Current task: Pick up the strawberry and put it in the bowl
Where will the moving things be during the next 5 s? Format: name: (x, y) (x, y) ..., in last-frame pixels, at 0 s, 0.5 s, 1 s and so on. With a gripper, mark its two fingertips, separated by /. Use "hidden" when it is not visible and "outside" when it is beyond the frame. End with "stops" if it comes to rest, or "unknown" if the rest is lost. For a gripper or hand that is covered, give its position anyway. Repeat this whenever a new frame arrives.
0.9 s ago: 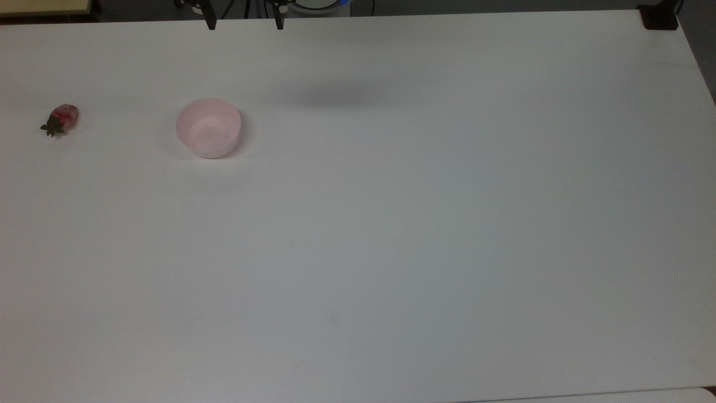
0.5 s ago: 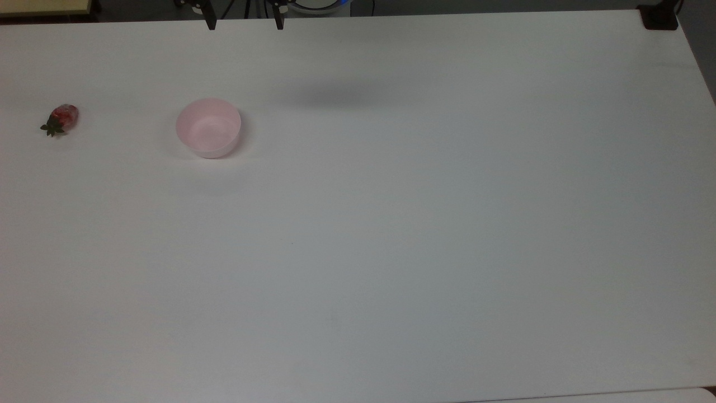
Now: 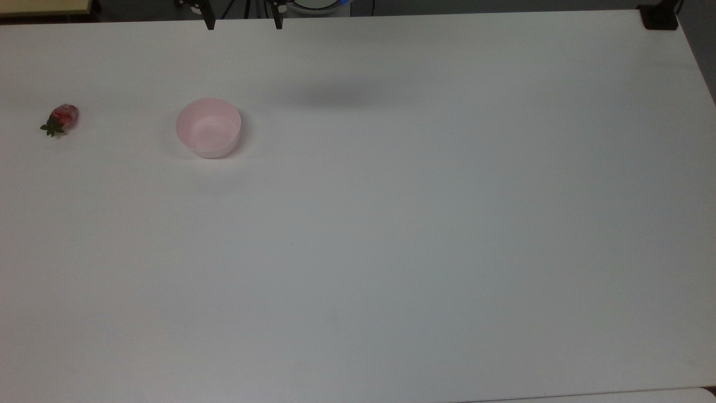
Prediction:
red strawberry: (62, 120) (62, 120) (62, 120) (62, 120) (62, 120) (62, 121) (94, 120) (182, 131) (204, 136) (215, 131) (216, 132)
black two-finger gripper: (210, 28)/(279, 28) outside (49, 41)/(112, 44) (38, 68)/(93, 76) (32, 97)/(80, 109) (49, 119)/(76, 127) (85, 120)/(108, 127) (174, 131)/(197, 136) (195, 136)/(220, 141) (167, 85)/(219, 94) (175, 18)/(237, 30)

